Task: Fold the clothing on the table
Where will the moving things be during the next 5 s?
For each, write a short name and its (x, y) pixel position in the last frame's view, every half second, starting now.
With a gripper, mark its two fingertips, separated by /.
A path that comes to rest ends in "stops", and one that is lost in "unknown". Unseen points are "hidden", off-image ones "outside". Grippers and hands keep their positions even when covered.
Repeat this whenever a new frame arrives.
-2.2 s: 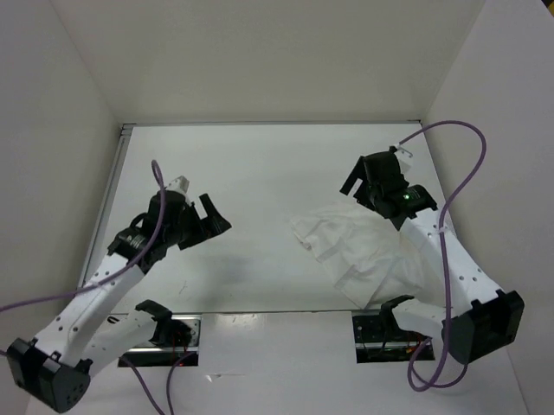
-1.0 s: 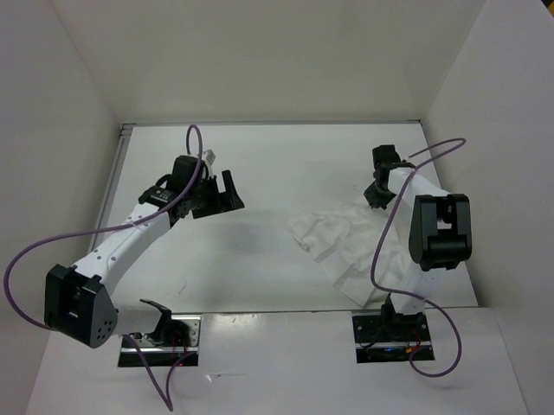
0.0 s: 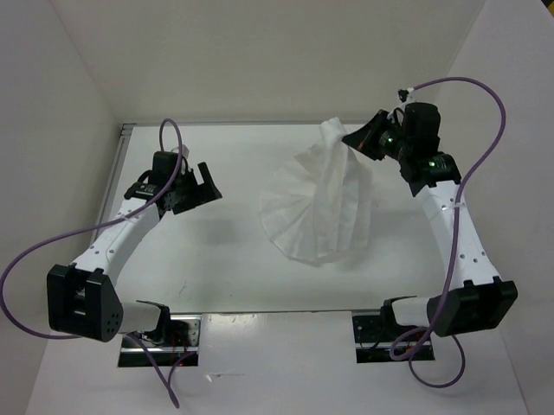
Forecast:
white pleated skirt: (319, 202) (310, 212) (298, 222) (309, 220) (309, 220) (309, 220) (309, 220) (309, 220) (305, 208) (291, 206) (264, 226)
robot's left gripper: (196, 205)/(220, 195) (195, 202)/(219, 193) (193, 201)/(217, 191) (229, 188)/(246, 184) (262, 189)/(270, 184) (264, 189)/(272, 184) (274, 193)/(280, 188) (283, 193)/(283, 193) (307, 143)/(307, 143) (309, 140)/(309, 140) (246, 152)/(246, 152)
robot's right gripper: (342, 139)/(342, 139) (278, 176)/(278, 176) (320, 154)/(320, 154) (332, 145)/(349, 152) (326, 158)/(342, 164) (327, 161)/(344, 167) (331, 162)/(347, 168) (335, 163)/(352, 169) (335, 170)/(352, 177) (357, 169)/(373, 179) (372, 161)/(388, 172)

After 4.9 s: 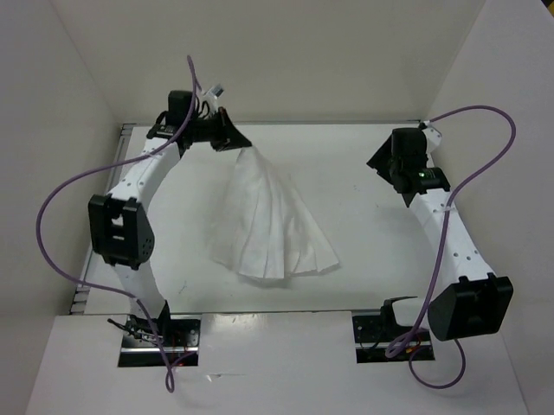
white pleated skirt: (265, 225) (255, 231) (251, 230) (251, 232) (251, 233) (256, 225) (257, 185) (286, 102) (290, 239) (289, 181) (288, 164)
robot's left gripper: (251, 145)/(251, 145) (208, 179)/(208, 179) (201, 189)/(201, 189) (201, 191)/(201, 191) (200, 191)/(200, 191) (207, 181)/(207, 181) (216, 116)/(216, 116) (213, 102)/(213, 102) (228, 225)/(228, 225) (233, 140)/(233, 140) (230, 130)/(230, 130)
robot's right gripper: (374, 160)/(390, 173) (324, 168)/(338, 173) (292, 165)/(302, 167) (268, 161)/(277, 163) (270, 175)/(270, 175) (287, 159)/(287, 159) (306, 132)/(306, 132) (333, 91)/(333, 91) (331, 231)/(331, 231) (338, 145)/(338, 145) (346, 131)/(346, 131)

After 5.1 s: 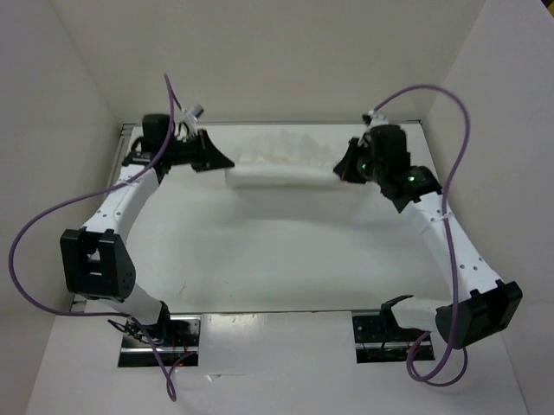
white pleated skirt: (288, 163) (294, 241) (293, 226) (292, 220) (291, 216) (294, 217) (299, 227) (292, 216) (295, 236) (299, 256) (294, 220)
robot's left gripper: (233, 164)/(233, 164) (235, 242)/(235, 242) (239, 193)/(239, 193) (224, 176)/(224, 176) (249, 165)/(249, 165) (253, 155)/(253, 155) (251, 183)/(251, 183) (253, 151)/(253, 151) (247, 195)/(247, 195) (250, 214)/(250, 214) (249, 157)/(249, 157)
robot's right gripper: (337, 168)/(337, 168) (331, 245)/(331, 245) (339, 220)/(339, 220) (359, 209)/(359, 209) (335, 171)/(335, 171) (340, 166)/(340, 166) (344, 179)/(344, 179) (341, 164)/(341, 164) (342, 189)/(342, 189) (346, 216)/(346, 216) (343, 162)/(343, 162)

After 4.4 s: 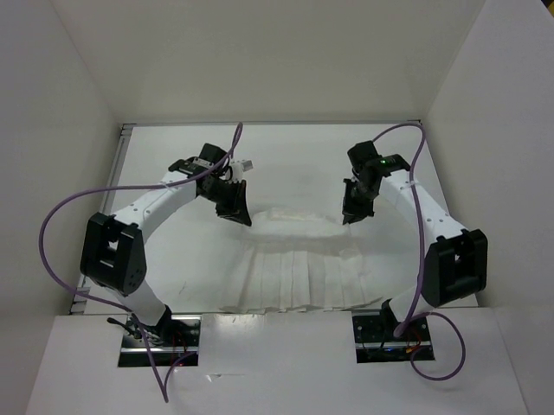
white pleated skirt: (299, 263) (295, 228) (292, 213) (290, 220) (290, 220) (290, 220) (289, 220) (290, 220) (289, 217) (294, 217) (296, 217)
robot's left gripper: (250, 223)/(250, 223) (251, 141)/(251, 141) (246, 217)/(246, 217) (231, 195)/(248, 195) (232, 211)/(246, 210) (231, 212)/(246, 211) (231, 214)/(245, 213) (231, 216)/(245, 215) (232, 219)/(246, 218) (239, 225)/(251, 222) (242, 237)/(254, 231)
robot's right gripper: (346, 223)/(346, 223) (343, 152)/(343, 152) (339, 219)/(345, 220) (339, 200)/(349, 203) (331, 218)/(340, 222) (319, 239)/(328, 242) (313, 251)/(322, 254) (323, 254)/(325, 255) (323, 232)/(323, 232) (333, 218)/(333, 218) (335, 219)/(335, 219)

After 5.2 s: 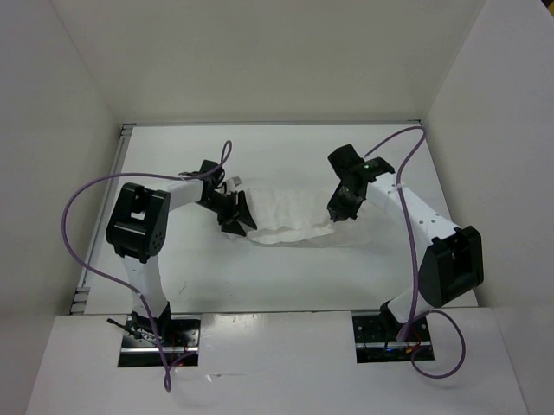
white pleated skirt: (296, 217) (298, 216) (299, 217) (306, 183) (309, 136) (304, 141) (298, 174) (291, 196) (290, 184) (292, 186) (293, 195)
robot's left gripper: (246, 234)/(256, 228) (252, 227)/(252, 227) (252, 186)/(252, 186) (261, 136)/(261, 136) (246, 96)/(246, 96) (241, 100)/(241, 100) (222, 134)/(222, 134) (232, 131)/(232, 131) (245, 137)/(245, 137) (254, 182)/(254, 182) (248, 199)/(248, 199)
robot's right gripper: (334, 219)/(334, 219) (338, 218)/(338, 218) (352, 205)/(352, 205) (358, 163)/(358, 163) (370, 105)/(370, 105) (369, 112)/(369, 112) (379, 154)/(379, 154) (346, 156)/(346, 156) (333, 158)/(333, 158) (344, 175)/(344, 175) (347, 203)/(347, 203)

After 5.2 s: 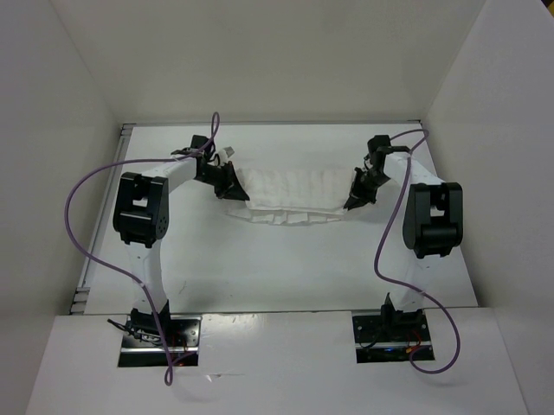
white pleated skirt: (293, 196) (296, 197) (298, 197) (294, 198) (287, 203) (284, 204) (284, 204) (284, 204) (286, 205) (293, 207) (299, 207)
robot's left gripper: (248, 199)/(248, 199) (241, 211)/(248, 206) (255, 157)/(255, 157) (260, 199)/(260, 199) (243, 193)/(243, 193) (212, 140)/(231, 136) (205, 178)/(223, 177) (210, 185)/(227, 182) (226, 189)/(240, 186) (240, 194)/(253, 191) (258, 202)/(265, 200)
robot's right gripper: (347, 209)/(347, 209) (351, 203)/(359, 206) (351, 163)/(358, 166) (340, 184)/(343, 185) (328, 203)/(331, 204) (329, 180)/(335, 181) (332, 180)/(339, 182) (334, 184)/(341, 186) (346, 200)/(356, 204) (342, 205)/(353, 211) (341, 208)/(350, 213)

